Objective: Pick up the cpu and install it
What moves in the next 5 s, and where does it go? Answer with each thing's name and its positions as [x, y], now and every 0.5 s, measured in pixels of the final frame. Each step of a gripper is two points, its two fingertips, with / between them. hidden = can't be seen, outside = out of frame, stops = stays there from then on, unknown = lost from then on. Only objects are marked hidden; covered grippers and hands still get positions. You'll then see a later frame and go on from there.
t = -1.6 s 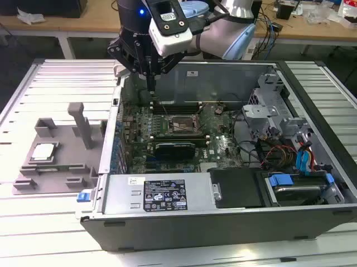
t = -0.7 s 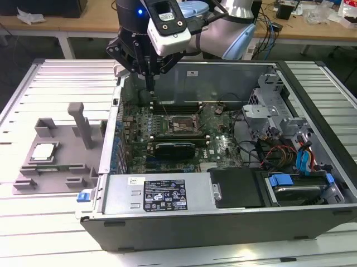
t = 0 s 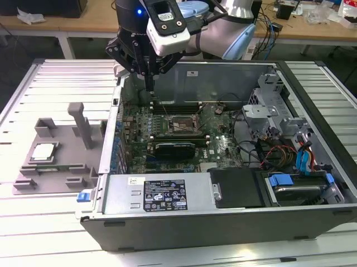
gripper: [151, 92]/[151, 92] [151, 92]/[151, 92] [150, 92]/[149, 92] [149, 92]/[148, 92] [148, 92]/[148, 92] [146, 92]/[146, 92] [145, 92]/[145, 92] [144, 92]/[144, 92] [140, 92]/[140, 92] [135, 92]/[135, 92] [133, 92]/[133, 92]

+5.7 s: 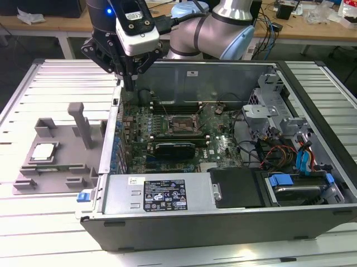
gripper: [132, 92]/[132, 92] [132, 92]/[132, 92] [131, 92]/[131, 92] [131, 92]/[130, 92] [129, 92]/[129, 92] [127, 92]/[127, 92] [126, 92]/[125, 92] [124, 92]/[124, 92] [122, 92]/[122, 92] [120, 93]/[119, 93] [118, 93]/[118, 93]

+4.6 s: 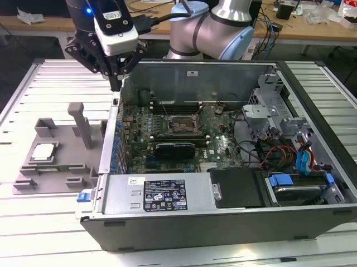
gripper: [119, 93]/[119, 93] [118, 93]/[118, 93] [116, 93]/[115, 93] [114, 93]/[114, 93] [111, 93]/[110, 93] [107, 93]/[107, 93] [102, 93]/[101, 93] [90, 93]/[89, 93] [81, 94]/[80, 94] [75, 95]/[74, 95] [67, 96]/[67, 96]

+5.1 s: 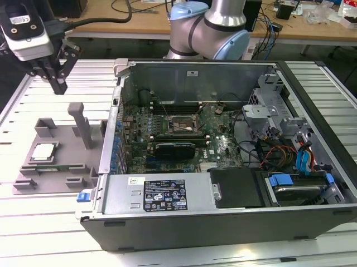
gripper: [66, 96]/[65, 96] [59, 97]/[58, 97] [52, 97]/[52, 97] [51, 104]/[50, 104] [48, 109]/[47, 109] [48, 114]/[47, 114] [48, 118]/[48, 118] [48, 118]/[48, 118] [48, 118]/[48, 118] [46, 119]/[46, 119] [42, 121]/[42, 121]

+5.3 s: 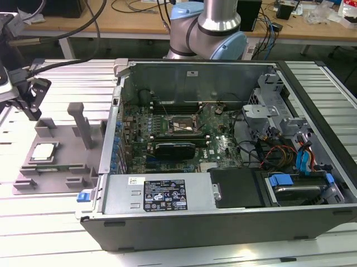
gripper: [41, 121]/[40, 121] [38, 123]/[38, 123] [35, 126]/[34, 126] [34, 130]/[34, 130] [37, 135]/[37, 135] [39, 141]/[39, 141] [40, 146]/[40, 146] [43, 150]/[43, 150] [44, 150]/[44, 150] [44, 151]/[44, 151] [50, 151]/[39, 151]

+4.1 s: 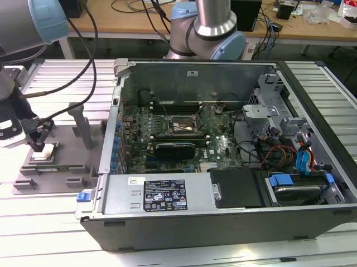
gripper: [44, 151]/[44, 151] [46, 151]/[43, 151] [52, 151]/[36, 151] [57, 150]/[31, 151] [59, 152]/[34, 153] [60, 153]/[35, 154] stops

